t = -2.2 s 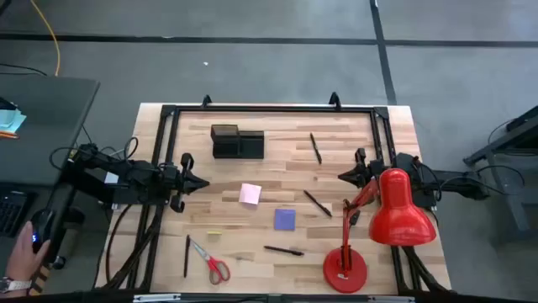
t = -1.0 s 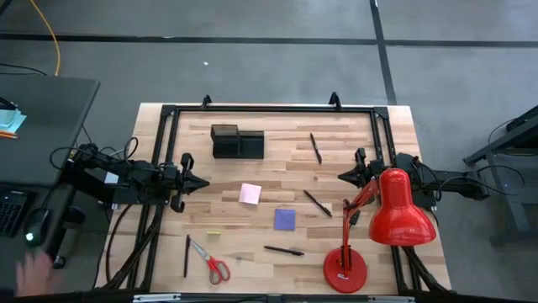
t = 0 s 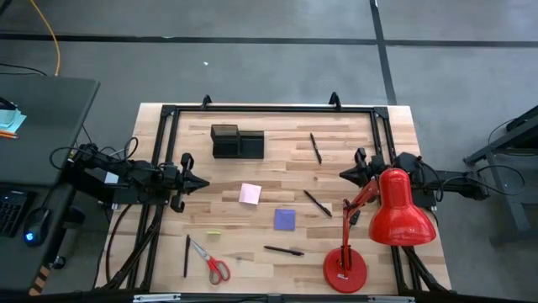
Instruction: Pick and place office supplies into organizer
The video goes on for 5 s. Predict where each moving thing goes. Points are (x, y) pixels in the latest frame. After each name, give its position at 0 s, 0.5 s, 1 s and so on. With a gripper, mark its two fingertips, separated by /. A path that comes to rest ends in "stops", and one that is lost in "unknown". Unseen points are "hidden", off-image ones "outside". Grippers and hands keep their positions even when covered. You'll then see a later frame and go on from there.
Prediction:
robot's right gripper: (339, 176)/(339, 176) (340, 170)/(340, 170) (331, 173)/(331, 173) (329, 173)/(329, 173) (326, 172)/(326, 172) (316, 171)/(316, 171) (316, 184)/(316, 184) (312, 192)/(312, 191) (307, 199)/(311, 195) (312, 200)/(317, 195) (314, 202)/(318, 198)

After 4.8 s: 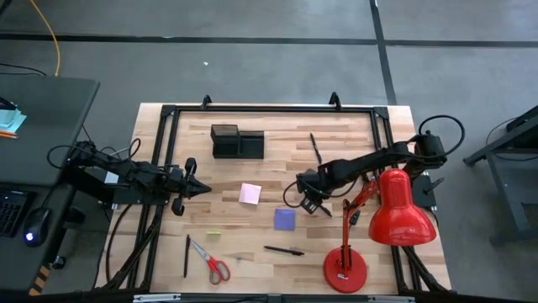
black pen: (318, 204) (318, 203) (318, 203) (318, 203) (308, 199) (298, 196) (275, 178) (257, 153) (250, 137) (233, 128) (222, 121)
robot's right gripper: (314, 201)/(318, 196) (315, 205)/(320, 200) (317, 204)/(319, 201) (316, 202)/(316, 202) (306, 198)/(306, 198) (293, 193)/(293, 193) (276, 180)/(276, 180) (258, 156)/(258, 155) (248, 137)/(248, 136) (231, 129)/(231, 129) (219, 119)/(220, 118)

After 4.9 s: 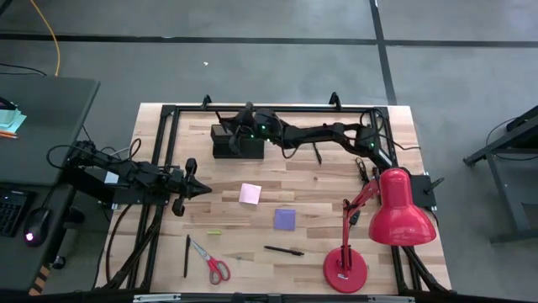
black pen: (222, 122) (222, 119) (224, 129) (223, 134) stops
robot's right gripper: (220, 121)/(220, 121) (220, 119)/(221, 118) (220, 121)/(221, 119) (217, 136)/(218, 132) (229, 160)/(229, 156) (259, 190)/(258, 186) (254, 199)/(253, 194) (264, 206)/(263, 198) (279, 223)/(280, 213) (283, 240)/(284, 230) (269, 221)/(269, 212)

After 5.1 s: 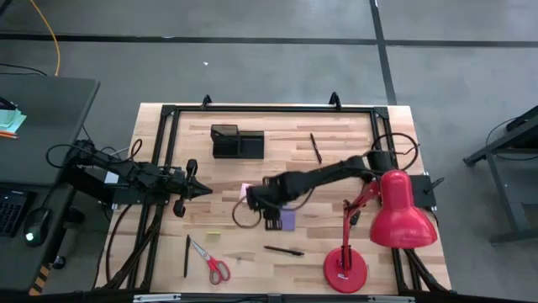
robot's right gripper: (266, 215)/(266, 206) (262, 179)/(263, 173) (263, 156)/(266, 151) (287, 149)/(291, 144) (277, 153)/(281, 149) (296, 150)/(300, 146) (315, 157)/(321, 153) (310, 140)/(316, 137) stops

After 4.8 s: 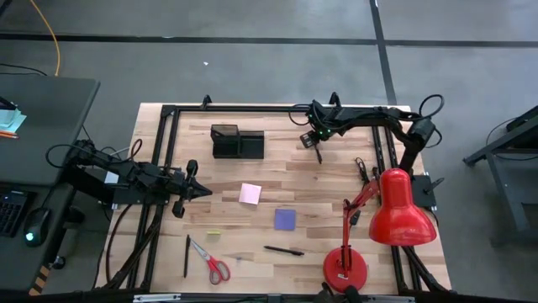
black pen: (316, 148) (316, 149) (313, 149) (309, 150) (296, 143) (273, 134) (249, 129) (238, 125) (232, 123) (225, 120) (225, 122)
robot's right gripper: (311, 140)/(317, 137) (313, 144)/(318, 141) (313, 141)/(313, 141) (301, 141)/(302, 141) (287, 135)/(287, 135) (263, 125)/(263, 125) (241, 122)/(241, 122) (232, 119)/(232, 119) (213, 117)/(213, 117) (216, 112)/(216, 112) (218, 115)/(218, 114)

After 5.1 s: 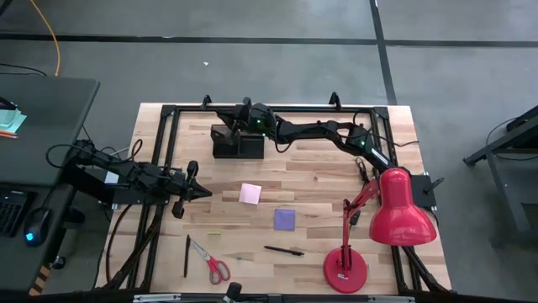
robot's right gripper: (218, 116)/(218, 116) (216, 120)/(217, 117) (214, 128)/(215, 124) (232, 150)/(233, 146) (258, 170)/(259, 166) (257, 169)/(257, 166) (276, 169)/(277, 166) (306, 174)/(307, 170) (317, 178)/(319, 174) stops

